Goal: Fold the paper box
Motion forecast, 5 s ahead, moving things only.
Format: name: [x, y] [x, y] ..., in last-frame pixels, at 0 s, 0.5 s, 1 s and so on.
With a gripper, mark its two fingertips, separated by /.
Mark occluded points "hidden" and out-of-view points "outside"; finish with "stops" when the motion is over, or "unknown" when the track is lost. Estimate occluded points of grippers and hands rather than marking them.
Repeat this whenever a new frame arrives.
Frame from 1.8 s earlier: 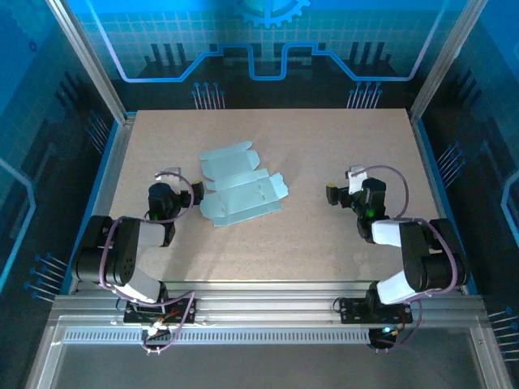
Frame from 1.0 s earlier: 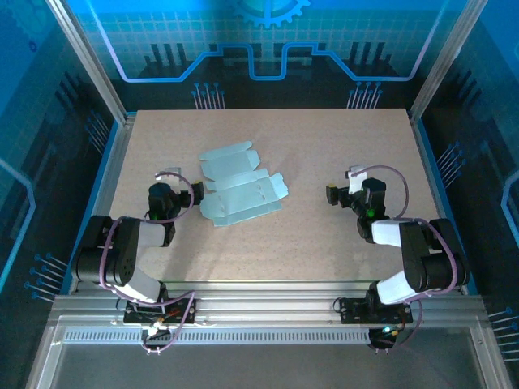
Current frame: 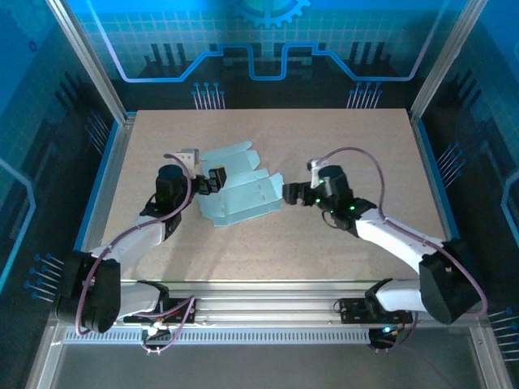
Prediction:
light blue paper box: [241, 186] [240, 185] [239, 184] [239, 182] [240, 180] [241, 178] [241, 176] [243, 176] [261, 183] [278, 190] [290, 193]
robot's left gripper: [195, 165]/[221, 167] [197, 170]/[222, 172] [195, 176]/[220, 177] [188, 183]/[209, 172] [208, 181]/[212, 176] [212, 182]/[212, 182] [214, 184]/[214, 184] [216, 185]/[216, 184] [216, 195]/[224, 181] [203, 176]/[224, 164] [217, 189]/[239, 181]
robot's right gripper: [287, 186]/[313, 183] [256, 216]/[268, 220] [250, 208]/[262, 215] [259, 189]/[268, 196] [262, 184]/[271, 190] [270, 190]/[279, 197] [270, 196]/[279, 204] [266, 192]/[273, 199] [276, 198]/[276, 198] [311, 191]/[311, 191] [330, 197]/[330, 197]

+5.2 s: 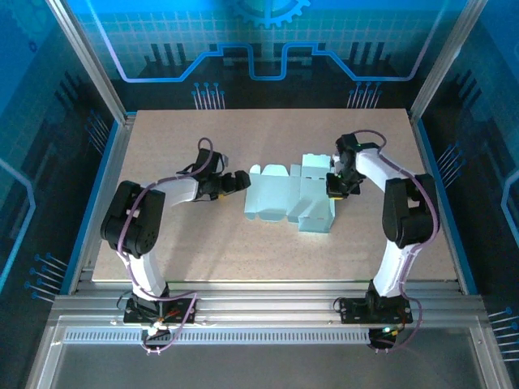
light blue paper box: [293, 194] [302, 199] [302, 203] [299, 203] [294, 203] [293, 203] [293, 201] [291, 199] [286, 201] stops
robot's left gripper: [227, 191]/[247, 183] [233, 192]/[252, 183] [233, 191]/[252, 182] [234, 192]/[253, 182] [234, 191]/[253, 182] [235, 184]/[255, 176] [235, 185]/[256, 177] [246, 168]/[264, 166] [256, 172]/[266, 172] [267, 177]/[270, 177] [266, 179]/[269, 179]
robot's right gripper: [332, 198]/[333, 198] [339, 192]/[339, 191] [339, 190]/[339, 189] [339, 189]/[340, 189] [330, 191]/[335, 188] [321, 190]/[332, 187] [322, 192]/[328, 191] [322, 185]/[322, 185] [316, 184]/[316, 184] stops

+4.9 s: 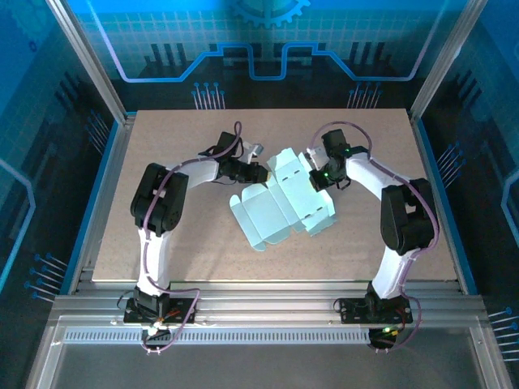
robot's left gripper: [266, 179]/[269, 179] [270, 181]/[273, 183] [274, 193]/[276, 196] [282, 196]/[283, 199] [261, 161]/[277, 176] [261, 161]/[274, 166] [261, 173]/[271, 177] [267, 184]/[267, 185] [272, 189]/[272, 190] stops

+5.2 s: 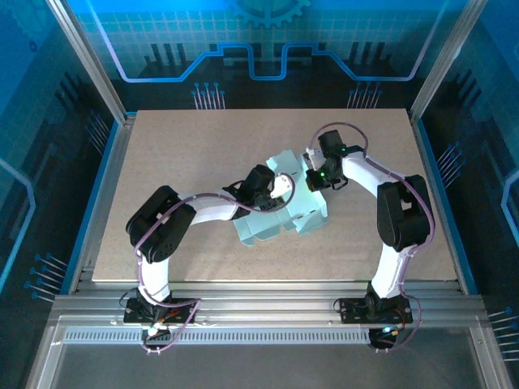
light blue paper box: [278, 199] [280, 203] [279, 208] [278, 209] [279, 206] [279, 203] [279, 200] [278, 201] [277, 203] stops
robot's left gripper: [271, 182]/[279, 197] [264, 142]/[275, 155] [284, 138]/[285, 150] [289, 160]/[288, 169] [288, 163]/[288, 169] [288, 152]/[290, 166] [271, 138]/[279, 152] [279, 154]/[285, 160] [284, 153]/[288, 161] [285, 159]/[288, 165] [286, 176]/[288, 182]

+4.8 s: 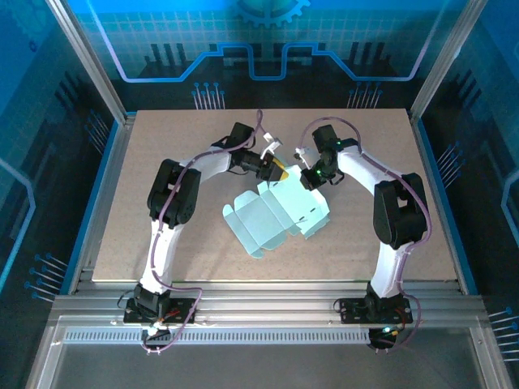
light blue paper box: [277, 207] [276, 204] [274, 202] [281, 199] [291, 201] [299, 199] [300, 195] [298, 204] [297, 209] [296, 211] [293, 211]
robot's left gripper: [286, 172]/[288, 176] [291, 175]/[294, 182] [295, 176]/[299, 185] [264, 154]/[273, 164] [243, 158]/[255, 165] [254, 159]/[266, 166] [261, 157]/[271, 164] [268, 157]/[276, 164] [276, 163]/[279, 167] [277, 170]/[278, 171] [275, 174]/[276, 175]
robot's right gripper: [304, 185]/[305, 184] [304, 184]/[305, 184] [304, 184]/[304, 183] [310, 183]/[311, 183] [315, 178]/[315, 177] [320, 170]/[321, 170] [319, 163]/[320, 162] [314, 169]/[314, 169] [308, 173]/[308, 172] [306, 175]/[306, 174] [300, 182]/[304, 173]

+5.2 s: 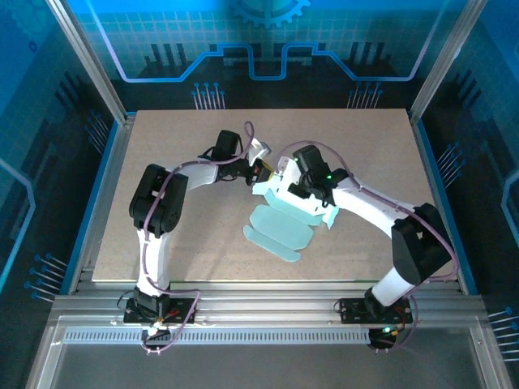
robot's left gripper: [274, 174]/[274, 174] [272, 171]/[272, 172] [267, 174]/[267, 174] [264, 178]/[264, 178] [265, 181]/[266, 182] [263, 184]/[264, 185] [262, 187]/[263, 187] [262, 187]/[263, 187] [262, 184]/[265, 186] [256, 178]/[269, 190] [238, 164]/[261, 179]
robot's right gripper: [295, 185]/[304, 169] [301, 163]/[315, 153] [298, 173]/[310, 168] [289, 180]/[298, 175] [288, 187]/[297, 182] [286, 188]/[294, 182] [286, 191]/[293, 185] stops

